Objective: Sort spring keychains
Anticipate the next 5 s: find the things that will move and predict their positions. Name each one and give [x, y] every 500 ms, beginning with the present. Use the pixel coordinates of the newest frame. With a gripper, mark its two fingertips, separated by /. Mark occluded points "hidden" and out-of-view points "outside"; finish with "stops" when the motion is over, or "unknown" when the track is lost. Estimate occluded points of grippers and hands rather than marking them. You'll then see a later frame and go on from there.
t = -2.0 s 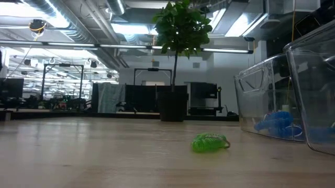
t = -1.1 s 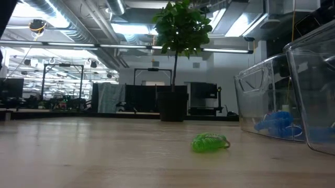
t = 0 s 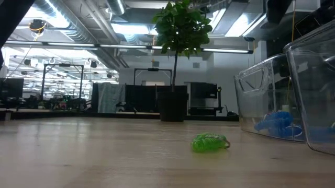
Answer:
green spring keychain: [210, 143] [210, 143] [210, 143] [210, 143] [210, 143] [210, 143] [210, 143] [210, 143] [210, 143] [209, 142] [204, 139]
robot's left gripper: outside outside outside outside [188, 17]/[185, 10] [177, 36]/[175, 30] [165, 70]/[165, 66] [189, 115]/[190, 112] [190, 131]/[196, 127] [195, 141]/[204, 136] [207, 147]/[211, 151]

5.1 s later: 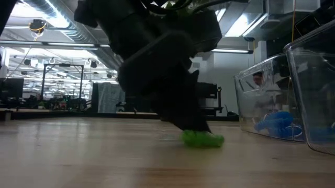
green spring keychain: [203, 139] [195, 140] hidden hidden hidden hidden hidden hidden hidden hidden hidden
robot's left gripper: [196, 150]/[198, 155] [184, 138]/[184, 138] outside outside outside outside outside outside outside outside outside

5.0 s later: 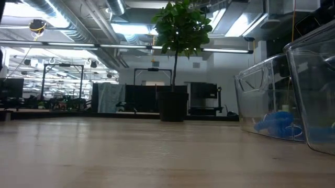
robot's left gripper: outside outside outside [79, 0]/outside [90, 41]/[84, 33] [94, 53]/[92, 44] stops

